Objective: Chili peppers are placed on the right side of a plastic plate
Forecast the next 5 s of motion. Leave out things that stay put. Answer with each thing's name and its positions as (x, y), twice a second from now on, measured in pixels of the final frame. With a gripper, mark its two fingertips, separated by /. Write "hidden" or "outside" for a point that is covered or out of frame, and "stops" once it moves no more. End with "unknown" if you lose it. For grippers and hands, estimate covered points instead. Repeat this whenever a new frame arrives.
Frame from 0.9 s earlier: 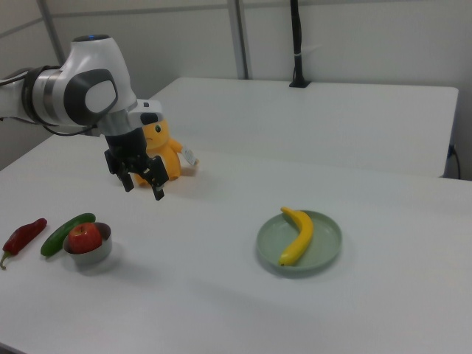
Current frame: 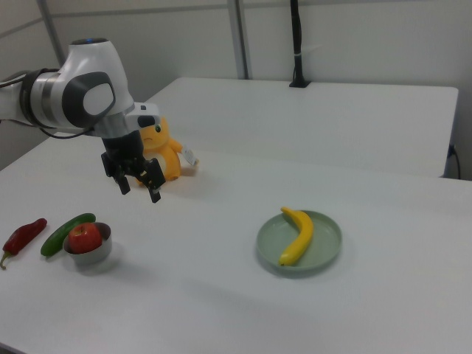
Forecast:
red chili pepper: (23, 238) (23, 238) (23, 238) (23, 238) (23, 238) (23, 238) (23, 237) (48, 223) (86, 201) (134, 191) (195, 199)
gripper: (157, 201)/(129, 193) (125, 196)/(100, 188) (86, 193)/(65, 183) (25, 207)/(3, 197) (23, 228)/(3, 220) (30, 237)/(9, 229) (27, 240)/(19, 237) (37, 228)/(29, 225) (89, 190)/(82, 186) (133, 197)/(125, 194) (204, 205)/(194, 204)

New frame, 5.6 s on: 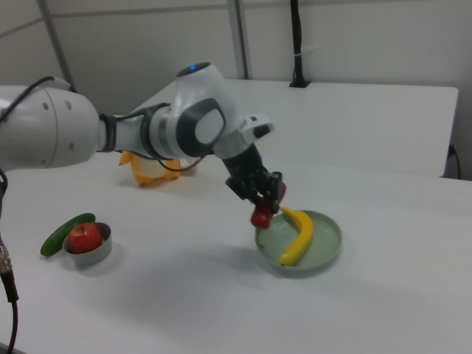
red chili pepper: (267, 208) (316, 235) (345, 251) (351, 254) (357, 257) stops
gripper: (276, 211)/(264, 211) (326, 235)/(312, 235) (366, 254)/(352, 254) (366, 252)/(351, 253) (372, 245)/(342, 246) (378, 232)/(348, 233) (358, 199)/(328, 199) (303, 198)/(275, 194) (239, 184)/(211, 180) (177, 175)/(147, 171) (155, 182)/(125, 175)

